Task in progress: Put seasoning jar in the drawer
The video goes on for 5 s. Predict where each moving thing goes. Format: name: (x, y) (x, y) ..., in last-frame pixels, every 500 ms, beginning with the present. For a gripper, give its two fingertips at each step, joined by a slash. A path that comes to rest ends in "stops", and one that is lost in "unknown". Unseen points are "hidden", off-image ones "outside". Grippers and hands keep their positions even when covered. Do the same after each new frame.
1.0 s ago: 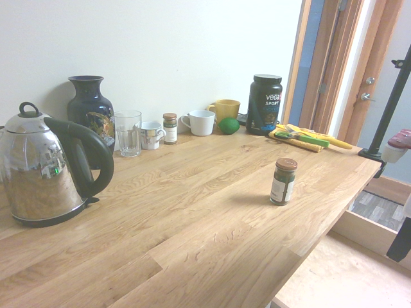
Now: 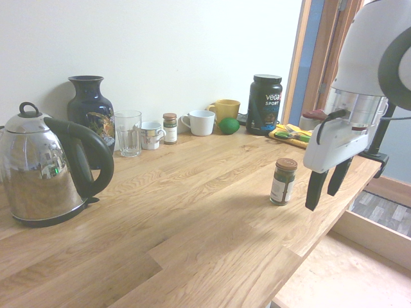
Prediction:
seasoning jar with copper lid: (283, 182) (283, 182) (283, 182) (284, 183) (285, 184) (290, 178) (313, 174) (359, 188) (373, 224) (387, 260) (394, 287)
robot gripper with black fingers: (310, 209)/(331, 194) (288, 196)/(310, 185) (271, 200)/(294, 188) (270, 200)/(291, 191) (276, 202)/(291, 194) (281, 197)/(295, 190) (303, 195)/(317, 187) (347, 210)/(359, 201) (364, 247)/(374, 236) (380, 284)/(390, 271) (388, 307)/(397, 298)

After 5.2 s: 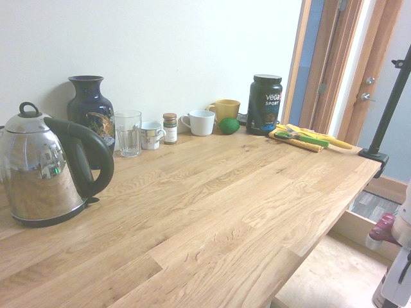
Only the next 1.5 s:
seasoning jar with copper lid: (393, 291) (394, 300) hidden hidden

